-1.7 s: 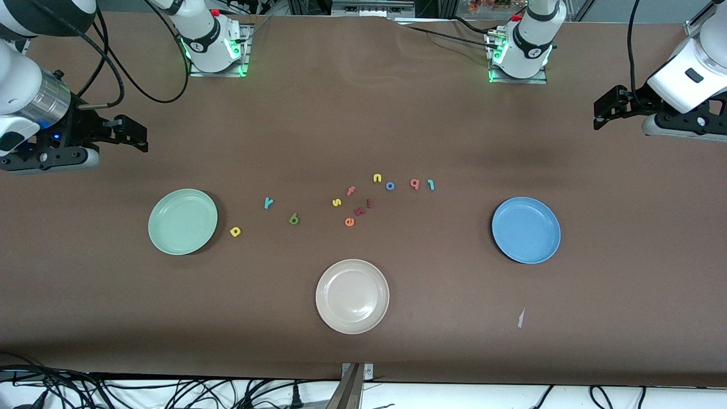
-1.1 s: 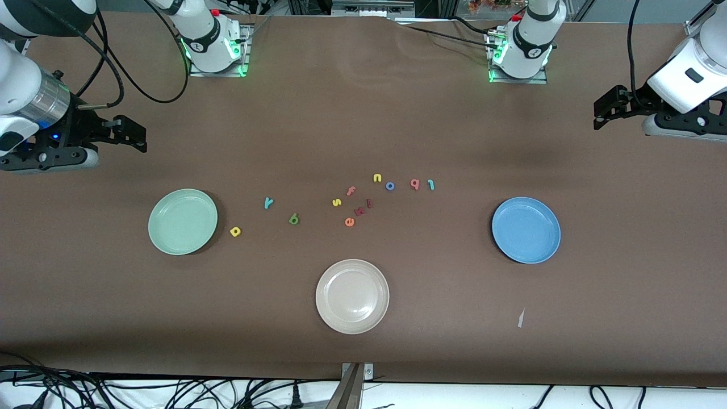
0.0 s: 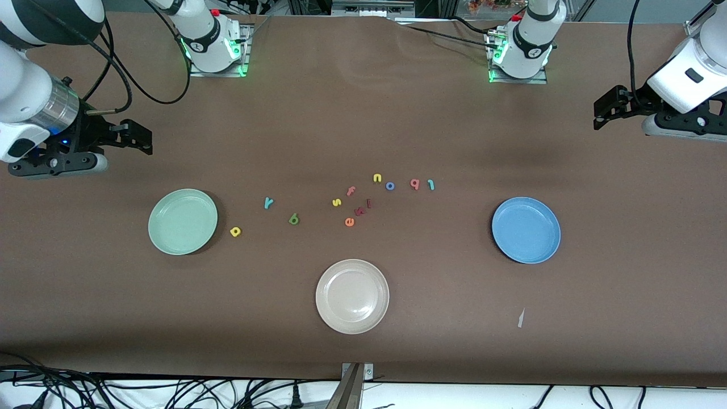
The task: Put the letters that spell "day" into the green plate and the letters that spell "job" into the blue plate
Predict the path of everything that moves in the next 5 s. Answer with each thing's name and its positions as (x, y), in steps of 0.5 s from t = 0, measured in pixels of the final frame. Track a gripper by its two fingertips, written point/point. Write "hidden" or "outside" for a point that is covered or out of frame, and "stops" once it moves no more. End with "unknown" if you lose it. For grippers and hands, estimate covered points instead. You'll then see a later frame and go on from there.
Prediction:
robot's left gripper: (596, 126)/(643, 131) (596, 126)/(643, 131) (596, 126)/(643, 131) (596, 126)/(643, 131) (596, 126)/(643, 131) (594, 127)/(641, 133) (544, 144)/(584, 154) (469, 170)/(505, 176) (410, 179)/(442, 182) (401, 176)/(420, 178) (407, 178)/(420, 179)
robot's right gripper: (104, 155)/(149, 151) (105, 156)/(149, 152) (122, 183)/(164, 178) (174, 226)/(210, 216) (200, 244)/(231, 229) (209, 250)/(237, 234) (214, 246)/(241, 230) (220, 244)/(246, 228) (222, 241)/(248, 224) (224, 238)/(246, 224) (228, 237)/(243, 227)

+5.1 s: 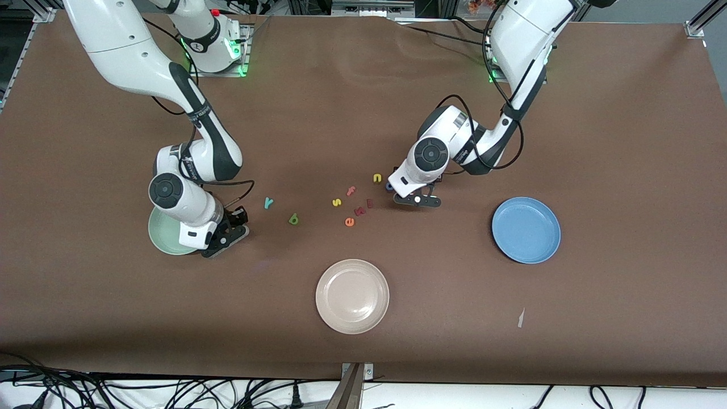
robot's left gripper: (407, 178)/(419, 180) (408, 181)/(416, 182) (415, 181)/(423, 182) (465, 192)/(475, 193) (517, 207)/(527, 209) (519, 219)/(528, 221) (511, 219)/(531, 223) (480, 204)/(511, 209) (432, 186)/(462, 184) (419, 181)/(443, 179) (421, 180)/(436, 179)
robot's right gripper: (228, 236)/(242, 227) (231, 235)/(239, 230) (222, 232)/(230, 227) (168, 227)/(179, 220) (156, 226)/(185, 209) (198, 218)/(228, 207) (249, 204)/(279, 207) (246, 199)/(272, 207) (256, 194)/(281, 201) stops

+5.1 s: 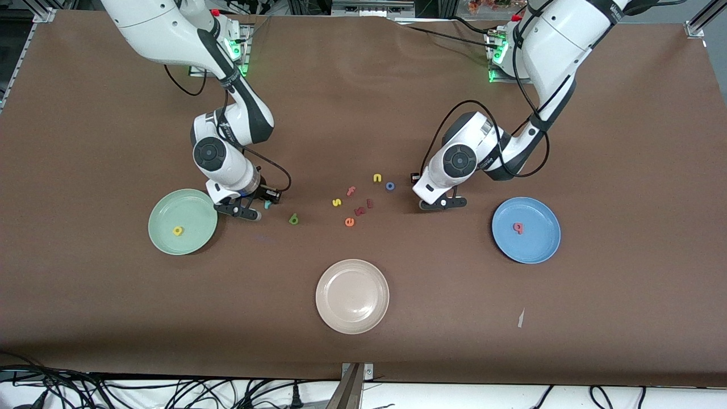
teal letter y: (268, 203) (268, 203) (255, 205) (209, 209) (175, 210) hidden (169, 210) stops
robot's left gripper: (421, 181)/(436, 180) (427, 182)/(432, 181) (444, 182)/(449, 182) (488, 193)/(494, 195) (524, 213)/(529, 215) (513, 221)/(518, 222) (501, 218)/(520, 224) (458, 202)/(488, 212) (401, 185)/(431, 183) (383, 190)/(408, 179) (381, 188)/(396, 181)
robot's right gripper: (262, 197)/(275, 201) (264, 199)/(271, 200) (263, 199)/(270, 201) (191, 203)/(201, 203) (160, 198)/(186, 196) (237, 209)/(265, 210) (271, 221)/(297, 227) (280, 219)/(304, 226) (283, 221)/(302, 227) (287, 222)/(300, 226) (288, 223)/(296, 225)

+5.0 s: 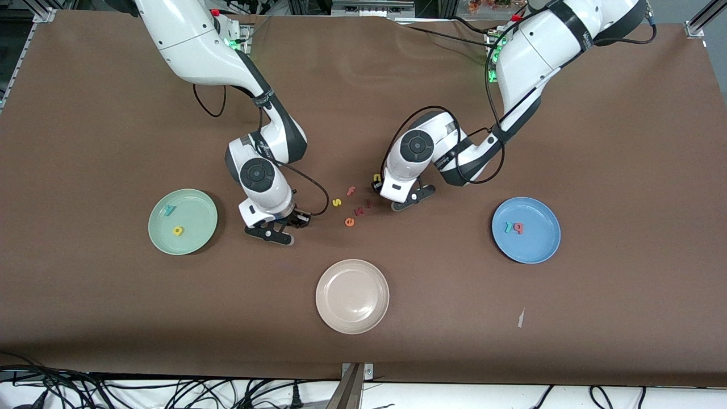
robot's left gripper: (381, 189)/(396, 181) (382, 188)/(395, 182) (383, 185)/(390, 182) (407, 188)/(416, 185) (482, 207)/(492, 207) (540, 226)/(550, 227) (533, 228)/(545, 230) (538, 231)/(571, 236) (574, 198)/(618, 203) (599, 180)/(645, 180) (596, 148)/(640, 147)
robot's right gripper: (288, 223)/(296, 225) (263, 222)/(272, 224) (175, 210)/(186, 210) (154, 193)/(183, 191) (125, 178)/(164, 177) (89, 144)/(134, 143) stops

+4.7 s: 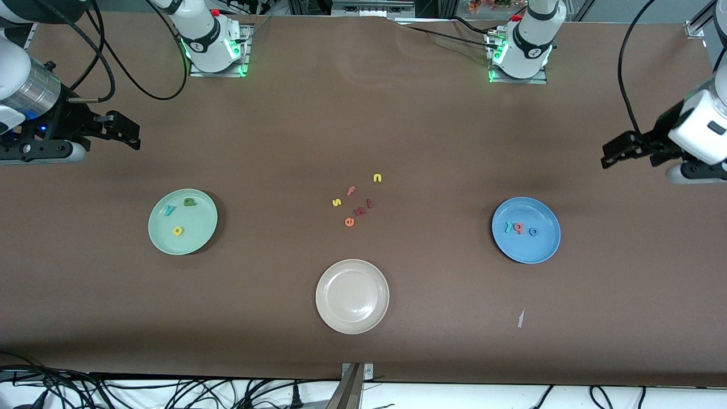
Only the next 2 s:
robot's left gripper: (604, 164)/(649, 162) (597, 150)/(641, 149) stops

